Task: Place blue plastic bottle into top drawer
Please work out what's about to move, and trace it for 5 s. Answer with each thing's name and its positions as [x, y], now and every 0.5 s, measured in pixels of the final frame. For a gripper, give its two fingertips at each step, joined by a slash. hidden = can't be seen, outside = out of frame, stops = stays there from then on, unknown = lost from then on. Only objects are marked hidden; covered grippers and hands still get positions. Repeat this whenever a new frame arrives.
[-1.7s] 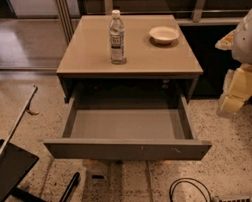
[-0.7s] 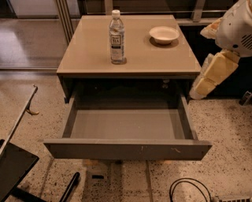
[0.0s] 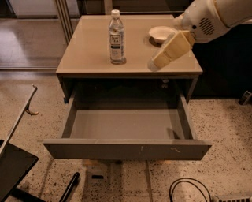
clear plastic bottle with white cap: [117, 38] [117, 38] [117, 38] [117, 38] [117, 38] [117, 38] [117, 38] [113, 38] [110, 39] [114, 38] [123, 40]
robot gripper with yellow fingers: [152, 67]/[154, 61] [141, 58]/[143, 52] [132, 52]/[134, 46] [123, 48]/[126, 42] [114, 43]/[117, 38] [104, 40]/[109, 34] [96, 38]/[102, 32] [91, 35]/[98, 29] [94, 32]/[100, 24] [98, 30]/[105, 22] [106, 32]/[113, 23]

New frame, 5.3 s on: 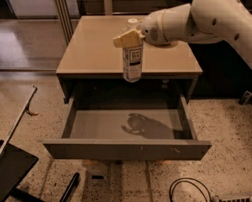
clear plastic bottle with white cap: [133, 52] [142, 75] [144, 98] [144, 107] [143, 112] [143, 112] [144, 105] [145, 102] [142, 101] stops
robot gripper with yellow fingers: [116, 42]/[124, 32] [125, 65]/[134, 54] [129, 88]/[137, 79] [129, 96]/[137, 89] [130, 101]/[139, 94] [131, 100]/[141, 93] [132, 94]/[145, 87] [133, 90]/[148, 84] [130, 90]/[144, 83] stops

